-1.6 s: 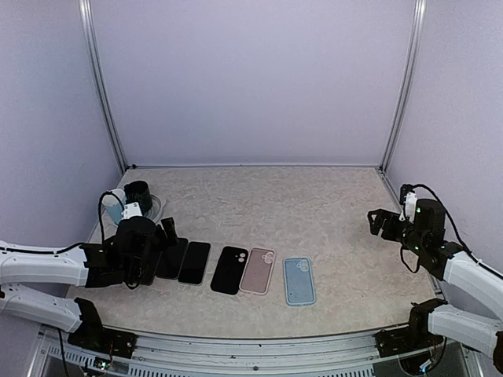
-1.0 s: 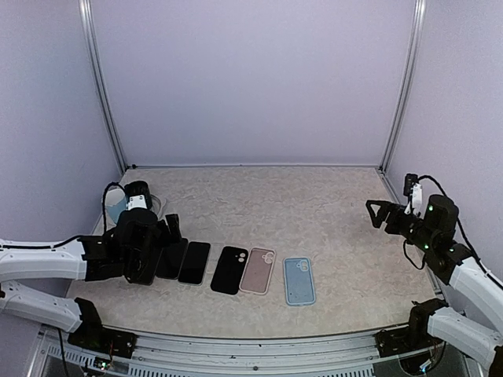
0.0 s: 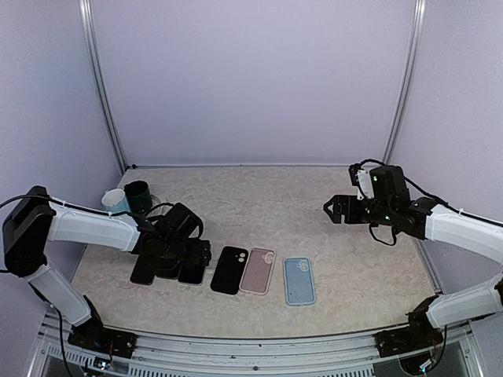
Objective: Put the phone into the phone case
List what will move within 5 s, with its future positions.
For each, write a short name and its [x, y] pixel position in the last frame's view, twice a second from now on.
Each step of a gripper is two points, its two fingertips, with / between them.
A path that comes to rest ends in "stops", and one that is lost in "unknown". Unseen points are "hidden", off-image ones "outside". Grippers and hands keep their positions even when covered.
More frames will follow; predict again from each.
black phone with silver edge: [194, 262] [194, 262] [193, 263] [198, 266] [203, 269] [203, 269] [205, 271] [212, 281] [216, 286] [215, 285] [213, 275]
light blue phone case: [299, 281] [299, 281] [299, 281] [299, 281] [299, 281] [299, 281] [301, 280] [308, 277] stops
black phone case: [229, 270] [229, 270] [229, 270] [231, 271] [233, 272] [233, 272] [236, 272] [247, 274] [252, 275] stops
pink phone case: [258, 271] [258, 271] [258, 271] [259, 271] [261, 272] [261, 272] [264, 271] [274, 270] [280, 269] stops
robot's left gripper: [184, 257]/[210, 256] [183, 258]/[210, 258] [179, 261]/[208, 262] [185, 271]/[211, 273] [187, 265]/[215, 263] [135, 226]/[165, 214] [134, 232]/[164, 223] [137, 233]/[167, 224] [138, 234]/[168, 225] [139, 233]/[169, 225] [137, 230]/[167, 221]
robot's right gripper: [324, 207]/[350, 207] [326, 209]/[351, 209] [325, 211]/[351, 210] [321, 211]/[348, 209] [244, 224]/[270, 215] [184, 254]/[213, 239] [189, 275]/[217, 260] [200, 284]/[221, 269] [207, 297]/[229, 276] [208, 294]/[225, 278] [200, 283]/[218, 268]

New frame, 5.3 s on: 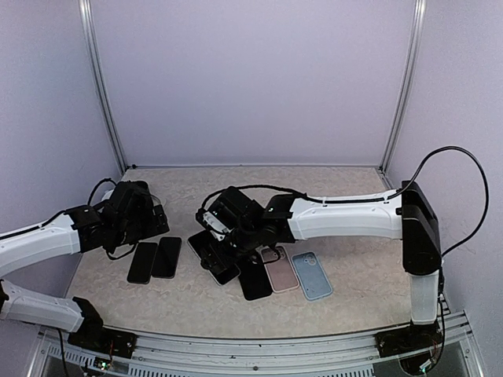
black phone with silver edge: [214, 257] [306, 254] [307, 265] [310, 270] [312, 273] [313, 277] [313, 277] [313, 277] [314, 276] [312, 268] [303, 253]
light blue phone case: [312, 276] [312, 276] [312, 276] [312, 276] [313, 277] [313, 278] [313, 279] [313, 279] [314, 277] [312, 269] [303, 254]
robot's left gripper: [135, 227]/[165, 218] [152, 225]/[184, 218] [160, 227]/[192, 223] [160, 225]/[193, 221] [161, 226]/[193, 222] [161, 226]/[193, 223] [161, 227]/[194, 224] [162, 226]/[194, 223] [171, 221]/[204, 219] [227, 224]/[258, 223] [272, 237]/[296, 233]
robot's right gripper: [205, 263]/[224, 250] [295, 259]/[316, 249] [297, 270]/[318, 261] [299, 273]/[321, 265] [300, 278]/[322, 270] [297, 281]/[327, 271] [302, 291]/[333, 280] [304, 294]/[329, 284] [306, 291]/[328, 283] [306, 282]/[329, 275] [292, 266]/[313, 258]

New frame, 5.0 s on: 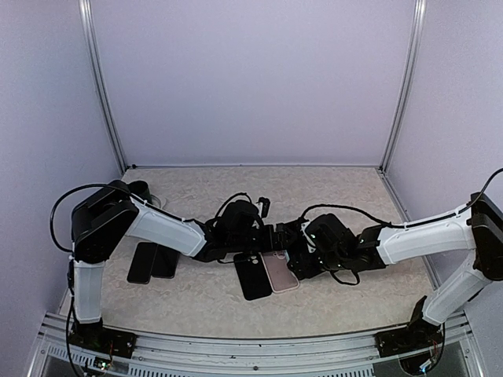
black phone with silver edge: [303, 252] [299, 250] [291, 248] [286, 239] [285, 230] [283, 233] [283, 237] [288, 247] [288, 251] stops
light blue phone case: [303, 253] [298, 251] [291, 248] [285, 238] [284, 228] [282, 231] [283, 235] [288, 245] [288, 249] stops
black phone case: [252, 275] [252, 275] [248, 276] [243, 277] stops
pink phone case: [280, 269] [280, 269] [276, 269] [271, 269] stops
robot's left gripper: [273, 240]/[295, 236] [286, 232]/[293, 231] [290, 231]/[292, 231] [282, 226]/[284, 227] [280, 209]/[281, 213] [282, 220]/[283, 224] [282, 217]/[283, 221] [291, 233]/[292, 237] [289, 238]/[290, 242] stops
robot's right gripper: [290, 264]/[311, 256] [287, 263]/[308, 253] [288, 262]/[312, 249] [298, 244]/[312, 226] [299, 256]/[295, 231] [298, 255]/[295, 241] [297, 248]/[297, 246] [301, 257]/[296, 233] [301, 240]/[301, 238] [305, 252]/[301, 221] [291, 257]/[291, 255]

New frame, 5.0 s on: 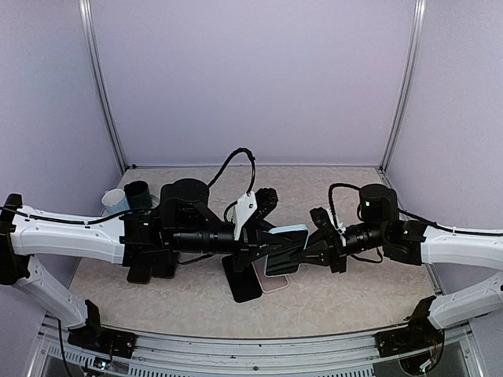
black phone with silver edge: [286, 251] [299, 237] [302, 233] [305, 229] [305, 226] [306, 229] [307, 234] [306, 236] [304, 235] [301, 237] [298, 231]
light blue phone case: [286, 250] [299, 236] [302, 231] [305, 227] [305, 225] [306, 227] [307, 232] [306, 234] [304, 232] [301, 234] [298, 228]
robot's left gripper: [289, 238]/[290, 242] [280, 221]/[288, 264] [286, 247]/[287, 250] [292, 237]/[298, 255] [297, 246]/[298, 249] [297, 246]/[298, 250] [296, 248]/[297, 252] [298, 236]/[304, 255] [301, 243]/[302, 248] [298, 246]/[300, 251] [298, 240]/[299, 245]
robot's right gripper: [291, 257]/[291, 255] [303, 244]/[302, 241] [305, 239]/[304, 235] [306, 239]/[305, 235] [310, 249]/[304, 221] [319, 231]/[316, 206] [321, 226]/[320, 221] [320, 228]/[319, 223] [320, 233]/[318, 219] [308, 238]/[305, 222] [306, 236]/[306, 232]

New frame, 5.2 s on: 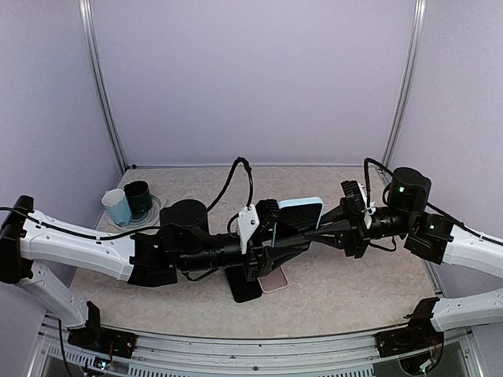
black phone with silver edge: [297, 227] [309, 219] [321, 211] [326, 218] [330, 224] [332, 229] [332, 229] [332, 229] [332, 229] hidden hidden
light blue phone case: [297, 225] [309, 218] [321, 212] [326, 219] [330, 225] [332, 229] [332, 229] [332, 229] [332, 229] hidden hidden
robot's left gripper: [293, 229]/[301, 250] [245, 193]/[276, 216] [235, 191]/[267, 211] [236, 196]/[267, 217] [236, 198]/[267, 219] [232, 198]/[264, 218] [228, 196]/[261, 216] [197, 194]/[229, 203] [158, 237]/[188, 239] [151, 259]/[179, 257] [147, 255]/[175, 250]
robot's right gripper: [305, 232]/[305, 229] [315, 197]/[316, 197] [329, 212]/[330, 212] [335, 224]/[336, 225] [338, 226]/[340, 228] [340, 225]/[349, 228] [345, 220]/[362, 223] [350, 201]/[369, 201] [315, 219]/[335, 214] [281, 258]/[298, 250] [282, 261]/[288, 259]

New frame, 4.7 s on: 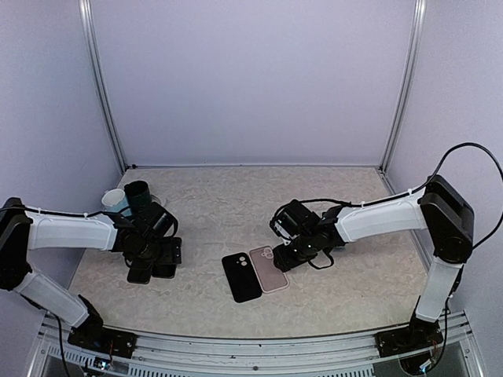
pink phone case: [269, 269] [287, 266] stops
black phone with dark edge: [167, 258] [167, 258] [167, 258] [168, 256] [168, 256] [172, 257] [177, 258] [192, 251] [215, 243] [228, 240] [281, 231]
robot's left gripper: [150, 258]/[178, 255] [147, 257]/[176, 251] [154, 255]/[176, 250] [159, 254]/[182, 249] [157, 250]/[182, 249] [158, 257]/[185, 258] [166, 260]/[188, 261] [178, 255]/[201, 259] [203, 241]/[228, 249] [214, 235]/[239, 244] [240, 223]/[275, 238]
robot's right gripper: [276, 264]/[289, 259] [298, 258]/[305, 256] [315, 253]/[326, 250] [315, 249]/[328, 245] [314, 247]/[327, 243] [314, 243]/[327, 239] [313, 235]/[327, 231] [281, 222]/[295, 218] [226, 228]/[242, 222] [226, 228]/[227, 228] [290, 207]/[292, 206]

